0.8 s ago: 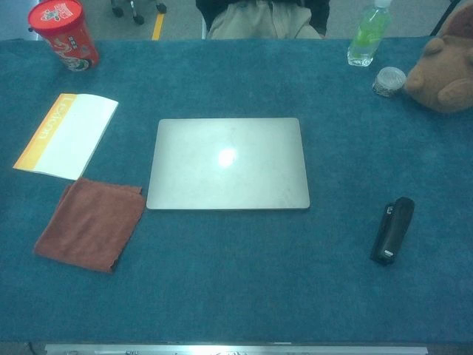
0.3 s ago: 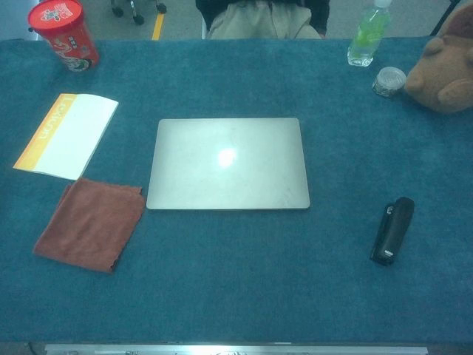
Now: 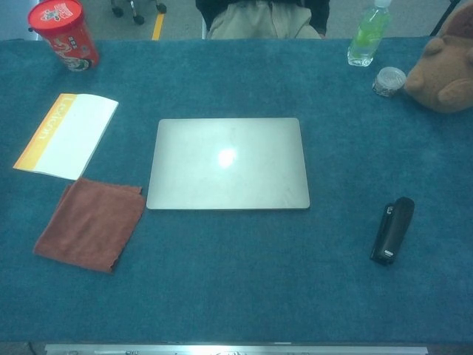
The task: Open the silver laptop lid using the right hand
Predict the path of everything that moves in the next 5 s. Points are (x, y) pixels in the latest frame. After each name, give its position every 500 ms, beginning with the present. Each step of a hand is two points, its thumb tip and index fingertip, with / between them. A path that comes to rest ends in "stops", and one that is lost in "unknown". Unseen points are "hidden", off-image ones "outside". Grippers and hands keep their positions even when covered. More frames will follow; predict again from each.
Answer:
silver laptop: (228, 163) (228, 163) (228, 163) (228, 163) (228, 163) (228, 163) (228, 163) (226, 156) (222, 146) (220, 141) (220, 138)
right robot hand: outside outside (316, 160)/(284, 67) (264, 187)/(225, 106) (239, 206)/(199, 136) (226, 213)/(187, 146) (220, 214)/(181, 149) (213, 199)/(177, 147) (205, 178)/(168, 130) (199, 156)/(160, 107) (200, 137)/(160, 86)

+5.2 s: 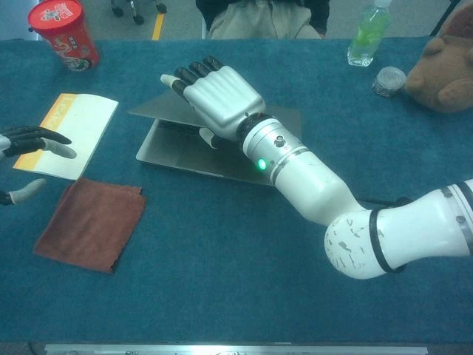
silver laptop: (221, 138) (223, 136) (224, 136) (226, 136) (227, 134) (227, 123) (229, 103) (232, 91) stops
left robot hand: (44, 181)/(75, 155) (91, 185)/(123, 158) (125, 193)/(155, 167) (142, 197)/(170, 174) (149, 198)/(175, 177) (152, 199)/(177, 178) (151, 200)/(176, 179) (150, 199)/(174, 179) (145, 193)/(170, 172) (123, 170)/(148, 145) (65, 137)/(88, 105)
right robot hand: (201, 130)/(162, 78) (204, 122)/(165, 69) (206, 117)/(167, 63) (208, 115)/(169, 61) (212, 105)/(175, 49) (227, 76)/(194, 20) (255, 36)/(223, 0) (281, 10)/(251, 0) (290, 0)/(263, 0) (288, 2)/(267, 0) (335, 14)/(317, 0)

